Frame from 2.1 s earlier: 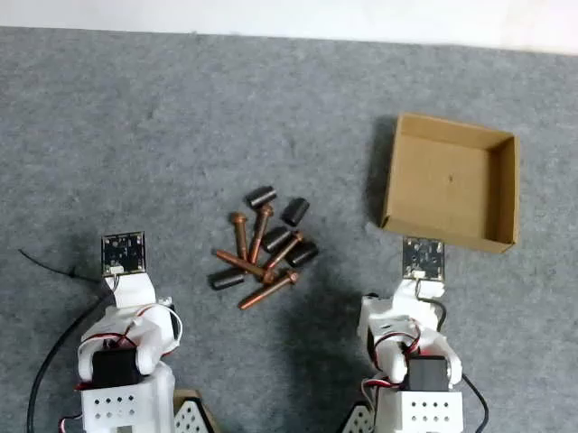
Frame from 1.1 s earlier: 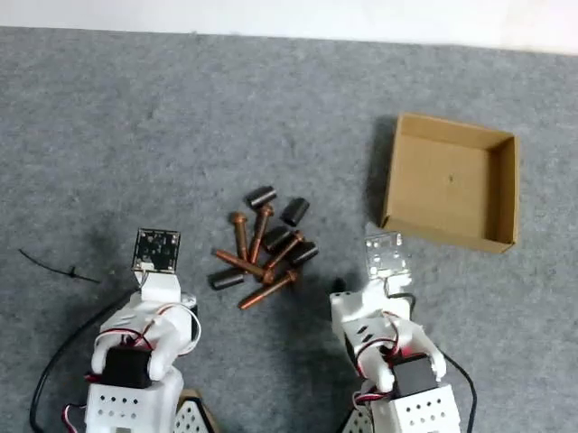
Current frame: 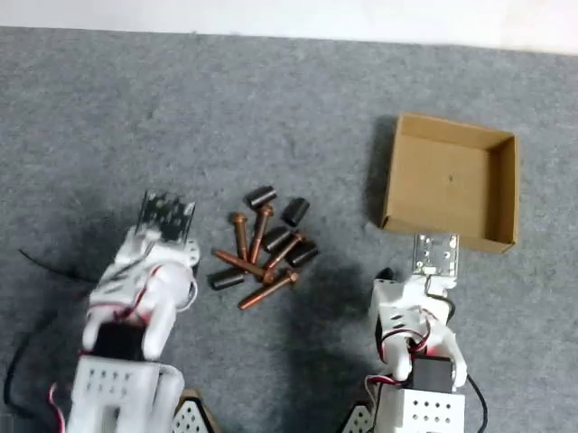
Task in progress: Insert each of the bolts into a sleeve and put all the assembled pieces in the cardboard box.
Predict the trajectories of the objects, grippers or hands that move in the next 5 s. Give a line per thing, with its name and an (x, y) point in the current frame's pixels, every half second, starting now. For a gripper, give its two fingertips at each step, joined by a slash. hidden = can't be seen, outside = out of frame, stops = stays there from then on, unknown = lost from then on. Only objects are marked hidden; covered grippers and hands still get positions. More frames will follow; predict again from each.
copper bolt: (284, 251) (284, 251) (284, 251) (284, 252) (284, 256) (282, 262) (280, 271) (277, 280) stops
left gripper: (176, 262)/(185, 263) (204, 244)/(215, 247) (200, 242)/(213, 246) (199, 242)/(213, 246) (203, 243)/(219, 247) stops
right gripper: (383, 272)/(389, 270) (383, 272)/(389, 270) (343, 261)/(351, 257) (310, 257)/(324, 250) (288, 264)/(312, 252) (278, 270)/(306, 254) (284, 273)/(312, 258) (290, 276)/(317, 263) (290, 275)/(317, 262) (290, 273)/(317, 260) (289, 270)/(316, 258)

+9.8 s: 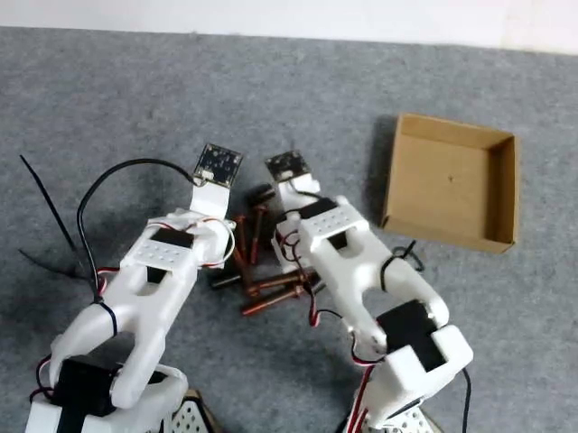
right gripper: (294, 276)/(321, 263) (294, 277)/(321, 264) (294, 277)/(321, 265) (294, 277)/(320, 264) (297, 264)/(325, 254) (303, 273)/(332, 263) (302, 273)/(331, 263) (302, 274)/(331, 264) (304, 282)/(332, 271) (309, 295)/(336, 282) (310, 298)/(336, 284)

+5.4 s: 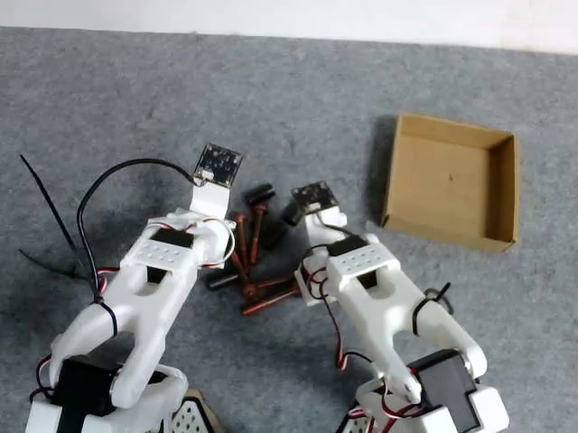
black sleeve: hidden hidden (316, 286) hidden hidden hidden hidden (321, 274) (322, 269) stops
left gripper: (207, 244)/(223, 248) (207, 244)/(223, 248) (207, 244)/(223, 248) (207, 244)/(223, 248) (207, 244)/(223, 248) (207, 244)/(223, 248) (207, 244)/(224, 248) (207, 244)/(225, 248) (211, 241)/(242, 243) (219, 238)/(254, 239) (223, 237)/(252, 238)
right gripper: (310, 295)/(335, 281) (307, 294)/(331, 280) (305, 289)/(322, 277) (305, 288)/(321, 276) (305, 287)/(321, 275) (307, 287)/(323, 275) (311, 286)/(326, 273) (315, 283)/(328, 270) (316, 277)/(329, 263) stops

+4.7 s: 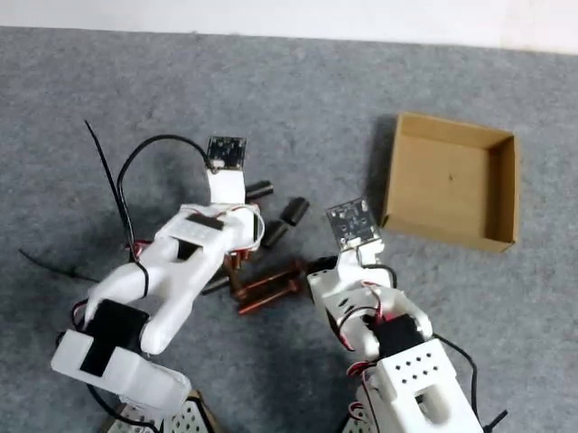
copper bolt: (237, 242) (235, 242) (230, 241) (218, 242) (207, 241) (202, 230) (195, 226) (198, 229) (204, 237) (209, 244) (202, 242)
copper bolt: (247, 231) (245, 231) (239, 230) (226, 232) (211, 233) (204, 218) (197, 207) (202, 214) (214, 229) (223, 241) (223, 241)
copper bolt: (230, 272) (230, 273) (225, 275) (214, 281) (209, 286) stops
black sleeve: (215, 282) (213, 283) (209, 285) (199, 293) (194, 299) (194, 299) (194, 299) (194, 299) hidden hidden hidden
left gripper: (223, 237)/(254, 239) (223, 236)/(251, 238) (220, 235)/(244, 236) (214, 235)/(231, 237) (200, 232)/(217, 233) (194, 220)/(212, 219) (187, 211)/(205, 209) (189, 215)/(208, 213) (196, 224)/(214, 222) (201, 232)/(219, 230) (196, 232)/(210, 232)

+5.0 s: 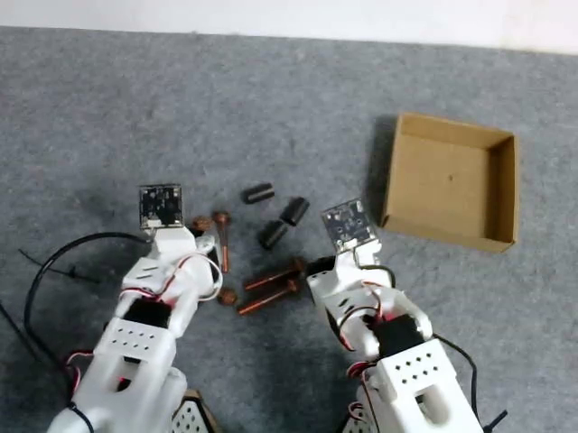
copper bolt: (202, 242) (201, 217) (213, 209) (212, 218) (238, 225) (246, 215) (250, 220) (257, 225) (273, 233) (270, 232) (257, 229)
black sleeve: (322, 266) (321, 264) (321, 262) (322, 246) (304, 242) (281, 253) stops
left gripper: (196, 232)/(210, 232) (191, 204)/(205, 203) (203, 195)/(219, 194) (200, 205)/(215, 204) (225, 211)/(240, 212) (230, 202)/(246, 205) (236, 210)/(252, 214) (242, 215)/(259, 219) (258, 221)/(275, 227) (255, 219)/(272, 225) (243, 216)/(260, 221)
right gripper: (315, 273)/(329, 259) (313, 271)/(328, 256) (311, 266)/(328, 253) (312, 244)/(331, 235) (294, 240)/(312, 230) (268, 252)/(285, 239) stops

